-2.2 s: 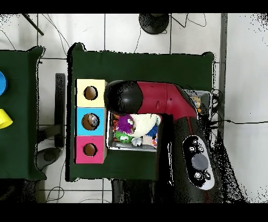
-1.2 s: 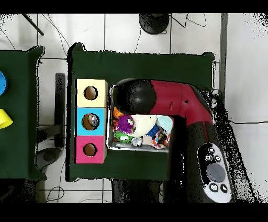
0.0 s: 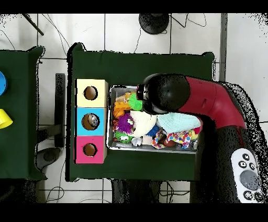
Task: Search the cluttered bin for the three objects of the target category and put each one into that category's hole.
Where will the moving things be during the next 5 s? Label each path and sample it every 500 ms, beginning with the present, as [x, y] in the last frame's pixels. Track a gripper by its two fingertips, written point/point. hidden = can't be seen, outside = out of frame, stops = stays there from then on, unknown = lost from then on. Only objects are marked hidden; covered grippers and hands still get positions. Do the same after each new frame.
gripper: [154, 92]/[154, 92] [159, 92]/[159, 92] [172, 93]/[172, 93] [183, 89]/[183, 89] [187, 90]/[187, 90] [187, 90]/[187, 90] [183, 90]/[183, 90] [185, 89]/[185, 89] [185, 89]/[185, 89] [185, 87]/[185, 87] [184, 92]/[184, 92]

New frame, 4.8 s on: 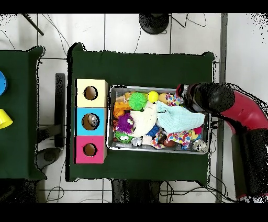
gripper: [184, 91]/[184, 91] [186, 92]/[186, 92] [195, 94]/[195, 94] [202, 98]/[202, 98] [202, 100]/[202, 100] [199, 100]/[199, 100] [194, 101]/[194, 101] [192, 103]/[192, 103] [191, 104]/[191, 104] stops

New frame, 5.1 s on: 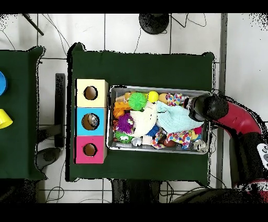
gripper: [190, 105]/[190, 105] [187, 104]/[193, 106] [187, 103]/[194, 105] [191, 101]/[199, 104] [198, 103]/[205, 105] [198, 103]/[205, 105] [196, 102]/[204, 103] [196, 101]/[204, 102] [196, 97]/[204, 98] [197, 94]/[206, 94] [197, 94]/[206, 95]

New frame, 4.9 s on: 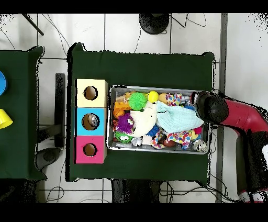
gripper: [197, 94]/[206, 95] [196, 95]/[205, 96] [194, 96]/[202, 97] [192, 96]/[201, 96] [187, 99]/[195, 99] [186, 99]/[194, 100] [186, 99]/[194, 100] [188, 102]/[196, 103] [190, 104]/[198, 105] [190, 105]/[198, 106] [189, 109]/[197, 110]

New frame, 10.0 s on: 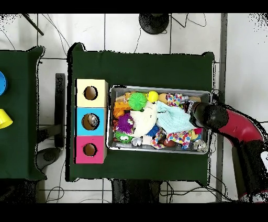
gripper: [188, 106]/[195, 108] [189, 104]/[197, 106] [186, 105]/[194, 107] [190, 101]/[197, 103] [192, 97]/[199, 99] [193, 97]/[200, 99] [197, 96]/[197, 96] [197, 95]/[197, 95] [195, 95]/[199, 96] [193, 95]/[200, 97] [192, 95]/[199, 96]

